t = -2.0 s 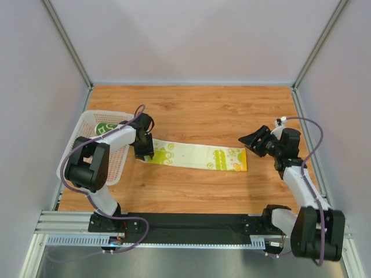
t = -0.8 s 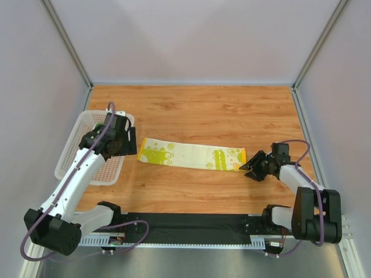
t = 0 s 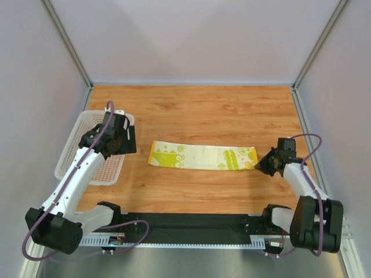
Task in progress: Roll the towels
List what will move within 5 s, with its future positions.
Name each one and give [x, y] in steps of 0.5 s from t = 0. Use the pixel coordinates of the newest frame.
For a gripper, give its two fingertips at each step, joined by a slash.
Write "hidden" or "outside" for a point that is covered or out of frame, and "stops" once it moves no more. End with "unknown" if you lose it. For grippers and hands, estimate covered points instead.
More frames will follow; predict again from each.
yellow-green patterned towel: [202, 156] [206, 157] [197, 156] [195, 156] [192, 156] [189, 156] stops
robot's left gripper: [116, 151]/[133, 149] [117, 151]/[134, 149] [116, 151]/[133, 149] [116, 151]/[133, 149] [115, 151]/[132, 149] [115, 151]/[132, 149] [115, 151]/[132, 149] [122, 152]/[138, 149] [159, 149]/[172, 146] [169, 149]/[180, 145] [178, 149]/[178, 149]
robot's right gripper: [256, 166]/[256, 166] [257, 155]/[257, 155] [229, 143]/[229, 143] [205, 147]/[205, 147] [193, 150]/[193, 150] [182, 151]/[182, 151] [171, 161]/[178, 158] [183, 155]/[197, 150] [211, 164]/[222, 165] [207, 163]/[217, 164] [207, 162]/[216, 163]

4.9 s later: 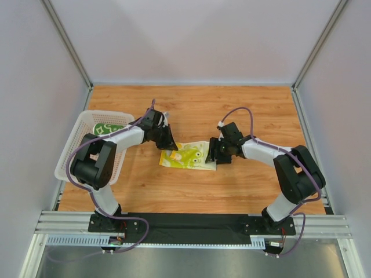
yellow-green patterned towel: [189, 156] [187, 155] [186, 155] [186, 155] [186, 155] [186, 154] [187, 156] [190, 161] [192, 165] [192, 165] [190, 162]
robot's left gripper: [178, 149]/[178, 149] [167, 149]/[169, 149] [154, 158]/[162, 158] [168, 155]/[176, 155] [170, 161]/[177, 161] [169, 158]/[176, 158] [164, 156]/[173, 156] [164, 153]/[173, 153] [167, 146]/[176, 147] [176, 158]/[184, 159] [176, 151]/[183, 152]
robot's right gripper: [207, 162]/[216, 163] [205, 161]/[213, 162] [209, 164]/[219, 165] [205, 165]/[206, 165] [203, 175]/[203, 175] [196, 147]/[196, 147] [200, 156]/[200, 156] [202, 170]/[203, 170] [207, 156]/[210, 157] [203, 177]/[203, 177] [199, 186]/[199, 186]

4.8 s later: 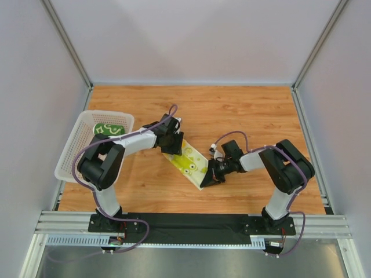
robot's left gripper: [174, 153]/[181, 154] [177, 147]/[184, 148] [179, 143]/[187, 147] [182, 170]/[189, 174] [177, 160]/[194, 172] [193, 179]/[201, 187] [196, 187]/[202, 195] [199, 183]/[205, 191] [197, 181]/[204, 190] [198, 180]/[203, 186] [201, 182]/[201, 182]
robot's right gripper: [200, 186]/[200, 186] [200, 183]/[201, 184] [209, 160]/[210, 160] [215, 174]/[215, 174] [220, 157]/[220, 157] [238, 160]/[238, 160] [240, 162]/[240, 162] [239, 162]/[239, 162] [238, 163]/[238, 163] [237, 163]/[237, 163] [222, 173]/[226, 175]

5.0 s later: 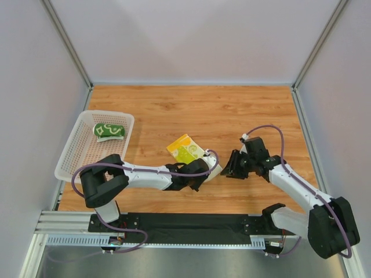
robot's left gripper: [201, 182]/[201, 182] [197, 185]/[197, 185] [196, 185]/[196, 185] [196, 184]/[197, 184] [193, 183]/[199, 190] [196, 185]/[202, 192] [201, 186]/[201, 186] [199, 187]/[199, 187] [198, 190]/[198, 190] [198, 184]/[198, 184] [191, 185]/[191, 185]
robot's right gripper: [222, 173]/[226, 175] [215, 172]/[223, 175] [212, 173]/[220, 177] [215, 175]/[216, 176] [215, 173]/[215, 173] [215, 171]/[215, 171] [215, 172]/[215, 172] [218, 171]/[218, 171] [219, 163]/[224, 165] [220, 160]/[223, 161] [209, 171]/[210, 171]

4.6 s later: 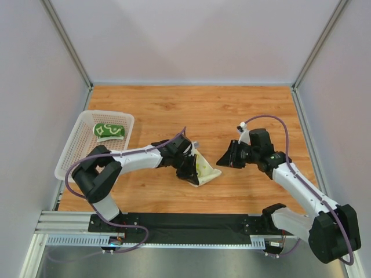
yellow-green patterned towel: [196, 164] [194, 163] [192, 162] [190, 162] [190, 161] [189, 161] [189, 160] [188, 159] [189, 158] [183, 156] [181, 155]
robot's left gripper: [198, 184]/[198, 184] [191, 184]/[191, 184] [190, 182]/[190, 182] [191, 181]/[191, 181] [190, 180]/[190, 180] [172, 164]/[179, 165] [189, 174]/[194, 178] [188, 173]/[193, 177] [186, 172]/[194, 177] [186, 174]/[193, 180] [187, 175]/[189, 176]
robot's right gripper: [217, 163]/[218, 164] [207, 171]/[207, 171] [199, 174]/[199, 174] [198, 174]/[198, 174] [199, 167]/[199, 167] [198, 167]/[198, 167] [198, 166]/[198, 166] [198, 166]/[198, 166] [198, 166]/[198, 166] [194, 161]/[194, 161] [193, 158]/[193, 158]

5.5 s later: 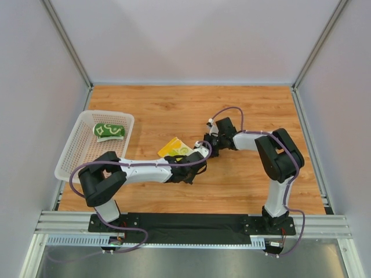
yellow-green patterned towel: [181, 155] [187, 173] [187, 176] [186, 176] [186, 174] [187, 173] [187, 173] [186, 173] [186, 173] [184, 172] [182, 170]
robot's left gripper: [189, 177]/[189, 177] [193, 190]/[193, 190] [194, 191]/[194, 191] [191, 191]/[191, 191] [192, 186]/[192, 186] [192, 185]/[192, 185] [191, 185]/[191, 185] [190, 186]/[190, 186] [190, 186]/[190, 186] [184, 187]/[188, 184] [173, 177]/[179, 177]
robot's right gripper: [197, 158]/[197, 158] [217, 149]/[218, 149] [220, 165]/[223, 166] [210, 175]/[215, 176] [202, 179]/[208, 180] [196, 180]/[201, 181] [195, 180]/[200, 181] [194, 179]/[199, 180] [194, 178]/[196, 178] [194, 176]/[195, 176] [192, 176]/[193, 176]

